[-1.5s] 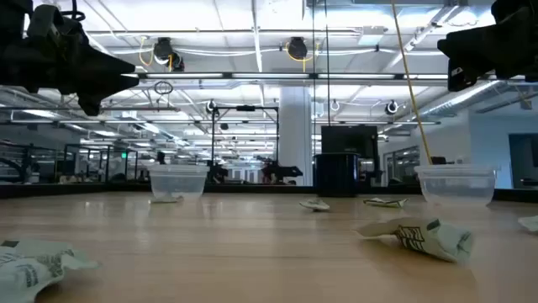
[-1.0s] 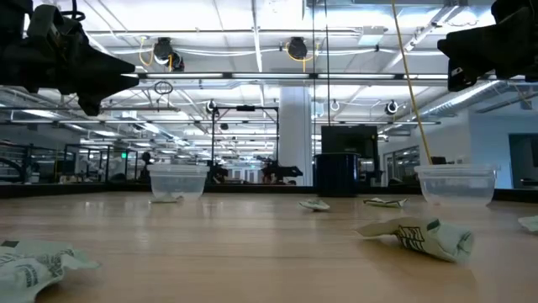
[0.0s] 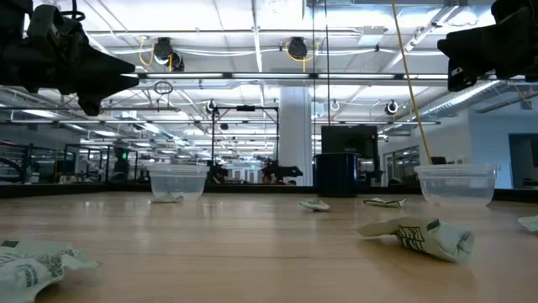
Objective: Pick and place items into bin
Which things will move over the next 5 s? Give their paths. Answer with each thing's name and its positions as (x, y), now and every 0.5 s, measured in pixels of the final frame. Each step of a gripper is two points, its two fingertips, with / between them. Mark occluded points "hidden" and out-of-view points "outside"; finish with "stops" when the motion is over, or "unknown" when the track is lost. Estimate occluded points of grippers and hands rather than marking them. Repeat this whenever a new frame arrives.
robot's left gripper: (139, 79)/(134, 67) (139, 79)/(134, 67) (139, 79)/(134, 67) (139, 79)/(134, 67) (139, 79)/(134, 67) (139, 59)/(134, 43) (139, 62)/(137, 48) (140, 88)/(137, 76) (160, 91)/(159, 84) (169, 158)/(167, 157) (167, 190)/(168, 194)

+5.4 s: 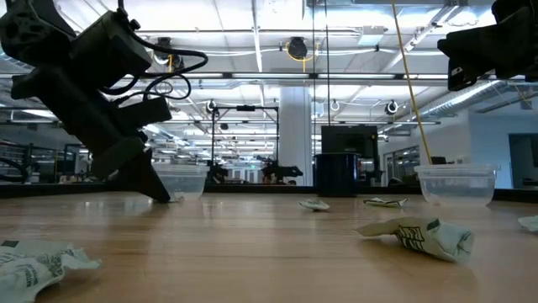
crumpled paper wrapper: (167, 199) (174, 173) (179, 156) (177, 174) (175, 191) stops
flattened paper wrapper: (386, 203) (386, 203) (386, 203) (386, 203) (386, 203) (386, 203) (386, 203) (377, 170) (365, 130) (397, 136) (457, 174)
robot's left gripper: (167, 198)/(167, 199) (210, 122)/(210, 122) (180, 155)/(180, 155) (182, 170)/(182, 170) (190, 159)/(192, 160) (228, 95)/(232, 93) (239, 79)/(243, 77) (239, 79)/(243, 77) (240, 78)/(243, 77) (243, 72)/(246, 71) (240, 79)/(243, 77)
robot's right gripper: (449, 47)/(443, 51) (444, 50)/(439, 54) (433, 61)/(429, 64) (430, 78)/(427, 81) (424, 63)/(415, 71) (401, 99)/(390, 104) (403, 194)/(395, 188) (396, 201)/(392, 198) (370, 158)/(370, 158) (423, 114)/(423, 114) (471, 162)/(471, 162)

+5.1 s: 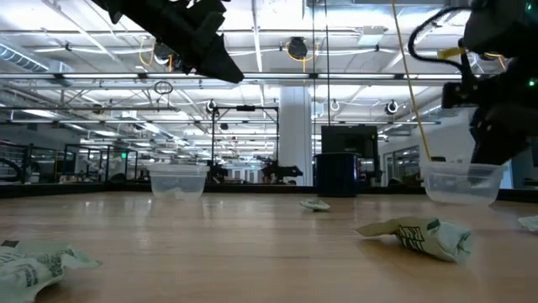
flattened paper wrapper: (469, 182) (472, 192) (475, 199) stops
crumpled paper wrapper: (314, 205) (314, 205) (314, 205) (314, 205) (314, 205) (317, 204) (346, 169) (414, 138) (464, 171) (474, 182) (484, 193)
robot's left gripper: (240, 79)/(243, 76) (238, 80)/(242, 78) (227, 92)/(227, 87) (192, 87)/(185, 81) (189, 90)/(183, 84) (186, 93)/(180, 87) (186, 93)/(180, 87) (185, 93)/(180, 87) (185, 94)/(179, 88) (146, 119)/(141, 114) (49, 155)/(46, 150)
robot's right gripper: (477, 171)/(477, 171) (470, 175)/(468, 174) (419, 131)/(417, 132) (366, 115)/(357, 118) (326, 193)/(313, 186) (337, 219)/(330, 213) (337, 163)/(337, 162) (437, 134)/(437, 134) (471, 169)/(470, 168) (443, 141)/(439, 140) (388, 86)/(386, 88)

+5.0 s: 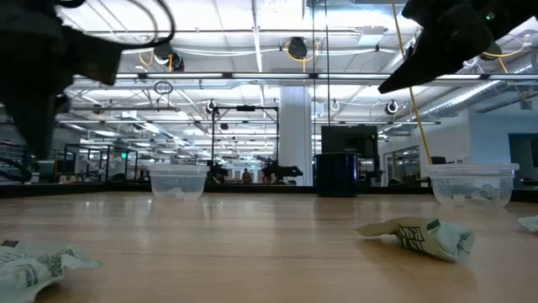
crumpled paper wrapper: hidden hidden hidden (149, 135) (169, 144) (179, 170) (180, 189) stops
robot's left gripper: (40, 160)/(37, 156) outside outside (132, 141)/(132, 141) (188, 141)/(188, 141) (192, 174)/(192, 174) (191, 175)/(192, 176) (202, 128)/(203, 129) (227, 70)/(228, 67) (227, 82)/(228, 79) (229, 82)/(230, 80)
robot's right gripper: (387, 87)/(385, 88) (380, 85)/(377, 84) (376, 77)/(373, 76) (373, 76)/(371, 76) (369, 72)/(368, 73) (371, 76)/(370, 77) (371, 76)/(369, 76) (372, 72)/(369, 74) (366, 56)/(357, 65) outside/(499, 174) outside/(536, 226)

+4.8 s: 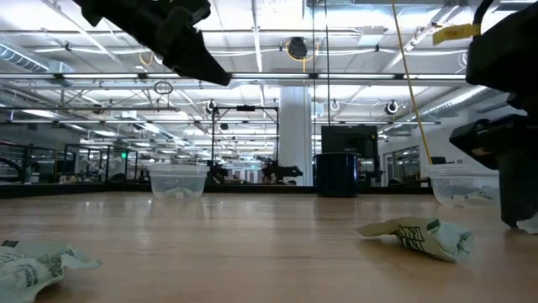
crumpled paper wrapper: (531, 223) (535, 212) (488, 139) (470, 138) (471, 165) (473, 188) (475, 193) stops
robot's left gripper: (229, 82)/(230, 79) (229, 82)/(230, 80) (230, 81)/(230, 79) (230, 81)/(230, 79) (230, 81)/(230, 79) (230, 81)/(230, 79) (223, 83)/(220, 77) (205, 119)/(192, 111) (205, 102)/(191, 87) (184, 131)/(164, 111) (65, 210)/(40, 197)
robot's right gripper: outside/(519, 208) outside (465, 112)/(464, 112) (458, 122)/(458, 122) (467, 163)/(467, 163) (460, 175)/(458, 174) (432, 136)/(429, 136) (398, 92)/(395, 95) (379, 78)/(377, 81) (371, 65)/(368, 67) (371, 65)/(368, 67)

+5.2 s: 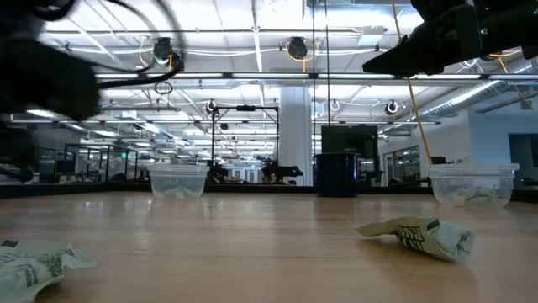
crumpled paper wrapper: hidden hidden hidden hidden hidden hidden (146, 139) (179, 162) (172, 183) (173, 185) (174, 187)
robot's left gripper: outside outside outside outside outside outside (169, 134)/(169, 134) (187, 161)/(187, 161) (173, 180)/(173, 181) (179, 158)/(179, 162) (233, 109)/(235, 111)
robot's right gripper: (371, 65)/(368, 67) (369, 59)/(366, 60) (364, 40)/(362, 39) (364, 38)/(362, 37) (364, 37)/(362, 37) (363, 30)/(362, 30) (363, 30)/(361, 29) (367, 55)/(365, 55) (379, 71)/(376, 73) (386, 49)/(381, 54) (384, 13)/(367, 22)

